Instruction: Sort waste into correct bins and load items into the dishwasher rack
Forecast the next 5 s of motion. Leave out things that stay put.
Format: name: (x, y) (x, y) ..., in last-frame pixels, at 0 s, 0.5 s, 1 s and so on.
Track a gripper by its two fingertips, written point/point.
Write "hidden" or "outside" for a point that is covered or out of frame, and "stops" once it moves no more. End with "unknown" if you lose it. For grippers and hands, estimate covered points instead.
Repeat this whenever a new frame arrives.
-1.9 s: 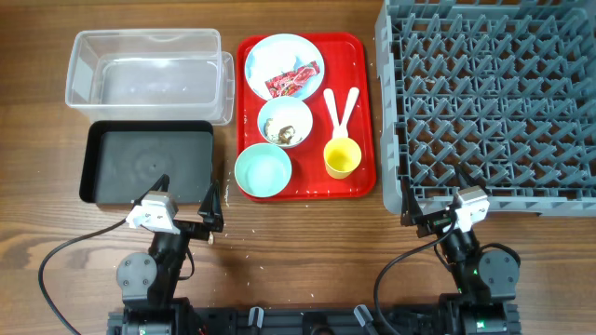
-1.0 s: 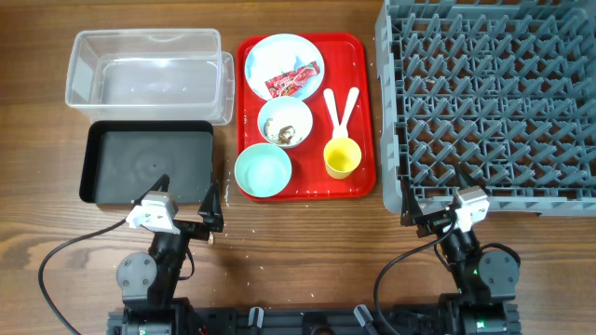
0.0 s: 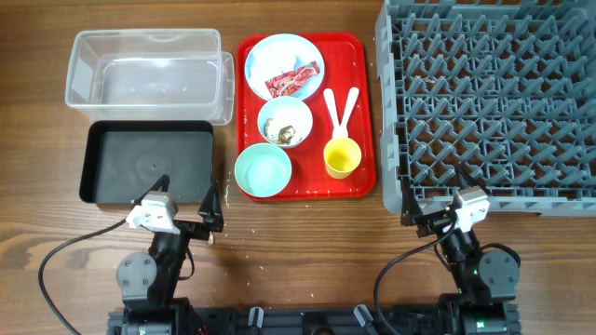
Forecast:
red wrapper: (292, 80) (292, 80) (292, 80) (292, 80) (292, 80) (292, 80) (292, 80) (292, 79) (292, 77) (274, 61) (226, 74)
crumpled white napkin: (273, 66) (273, 66) (273, 66) (273, 66) (273, 66) (273, 66) (272, 67) (271, 70) (271, 74) (257, 68) (204, 79)
robot's left gripper: (168, 176)/(214, 181) (167, 175)/(214, 180) (165, 165)/(214, 177) (160, 141)/(213, 157) (177, 79)/(221, 81) (252, 41)/(293, 59) (279, 40)/(309, 67) (265, 55)/(293, 77) (284, 78)/(285, 79) (264, 55)/(264, 55) (178, 40)/(178, 40)
robot's right gripper: (405, 179)/(454, 165) (406, 178)/(456, 163) (412, 173)/(465, 158) (422, 162)/(483, 144) (413, 119)/(470, 95) (390, 110)/(434, 89) (385, 131)/(425, 118) stops

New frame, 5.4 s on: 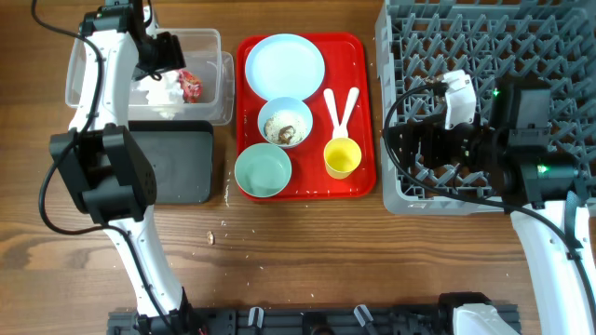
yellow cup: (342, 157) (342, 157) (342, 157) (340, 155) (330, 134) (340, 113) (343, 106) (348, 101) (421, 118) (421, 132) (422, 147)
robot's left gripper: (153, 71)/(183, 63) (197, 76)/(224, 70) (305, 121)/(330, 124) (324, 150)/(331, 151) (315, 141)/(315, 141) (331, 116)/(331, 116) (337, 113)/(337, 113) (340, 118)/(344, 109) (297, 112)/(315, 109) (263, 115)/(287, 116) (260, 115)/(285, 116)
robot's right gripper: (385, 133)/(426, 121) (385, 132)/(426, 120) (385, 132)/(426, 120) (385, 133)/(426, 121) (379, 130)/(417, 121) (357, 124)/(374, 107) (347, 122)/(356, 104) (357, 115)/(365, 102) (425, 128)/(447, 132) (425, 155)/(453, 163) (414, 161)/(450, 170)

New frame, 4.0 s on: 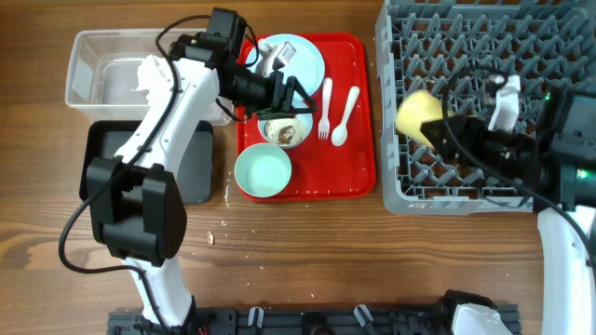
yellow cup: (421, 118) (421, 132) (422, 147) (422, 161) stops
light blue bowl: (285, 122) (285, 122) (285, 122) (285, 122) (284, 122) (281, 121) (265, 122) (234, 127) (200, 135) (174, 137) (165, 130)
rice and food scraps: (284, 128) (284, 128) (284, 128) (284, 128) (283, 128) (281, 128) (264, 128) (231, 138) (194, 154) (166, 168) (173, 167)
robot's left gripper: (297, 112)/(315, 109) (263, 115)/(287, 116) (260, 115)/(285, 116) (281, 113)/(303, 116) (304, 121)/(323, 127) (309, 126)/(309, 127) (310, 129)/(310, 129) (228, 124)/(229, 123) (190, 140)/(190, 140) (167, 120)/(166, 120) (149, 114)/(149, 114)
robot's right gripper: (425, 128)/(447, 132) (425, 155)/(453, 163) (414, 161)/(450, 170) (424, 116)/(467, 127) (427, 109)/(470, 120) stops

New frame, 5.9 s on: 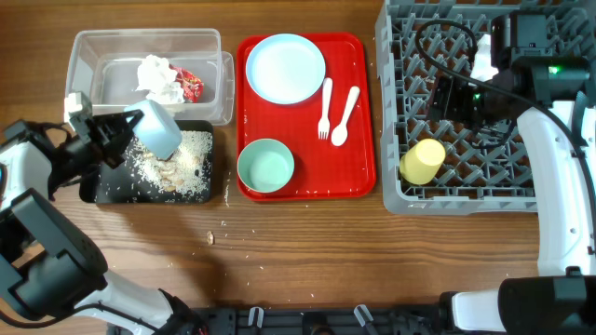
light blue bowl: (155, 128) (178, 121) (181, 114) (236, 88) (267, 114) (268, 123) stops
mint green bowl: (265, 166) (265, 166) (265, 166) (265, 166) (265, 169) (264, 173) (264, 173) (264, 173) (265, 174) (272, 173) (319, 127)
robot's left gripper: (143, 113)/(143, 113) (167, 106)/(167, 106) (172, 97)/(172, 97) (269, 77)/(269, 77) (300, 117)/(300, 117) (288, 125)/(304, 129) (271, 118)/(296, 121) (196, 111)/(220, 103) (158, 120)/(195, 100) stops
robot's right gripper: (427, 109)/(470, 120) (427, 110)/(470, 120) (427, 110)/(470, 120) (427, 110)/(470, 120) (427, 110)/(470, 120) (427, 109)/(470, 119) (405, 102)/(445, 111) (305, 140)/(336, 138) (284, 184)/(307, 184) (296, 183)/(296, 183) (353, 120)/(354, 120)

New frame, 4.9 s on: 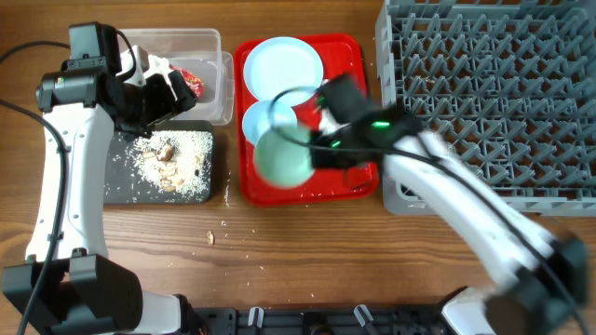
light blue bowl: (269, 125) (269, 125) (269, 125) (269, 125) (269, 125) (269, 125) (269, 125) (269, 125) (305, 102) (356, 81) (438, 67)
mint green bowl: (284, 156) (387, 69) hidden hidden (413, 30) hidden (410, 45) stops
robot's right gripper: (321, 150)/(322, 150) (469, 47)/(469, 47) (468, 6)/(469, 6) (459, 22)/(459, 22) (409, 52)/(433, 44) (392, 60)/(425, 52) (310, 83)/(340, 86) (283, 132)/(302, 134) (298, 132)/(298, 132) (417, 71)/(417, 71) (488, 86)/(488, 86)

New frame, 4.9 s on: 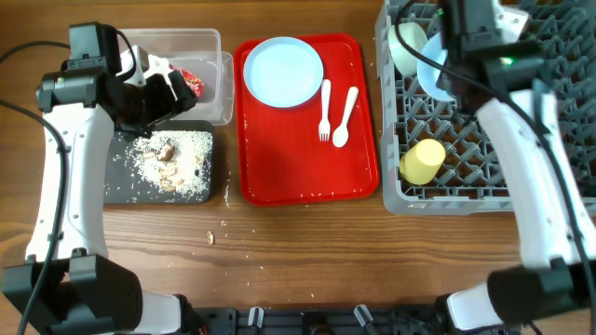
light blue bowl: (438, 67) hidden hidden (438, 83) (428, 95) (417, 107) (413, 113) stops
light blue plate: (283, 72) (283, 72) (283, 72) (283, 72) (283, 72) (283, 72) (283, 72) (283, 72) (267, 96) (320, 54) (450, 37)
robot's right gripper: (485, 76)/(486, 76) (491, 85)/(491, 85) (464, 85)/(464, 85) (440, 100)/(444, 99) (403, 113)/(434, 107) (327, 68)/(365, 66) (297, 92)/(318, 99) (293, 103)/(304, 109) (301, 113)/(302, 113) (390, 36)/(391, 36) (533, 30)/(533, 30)

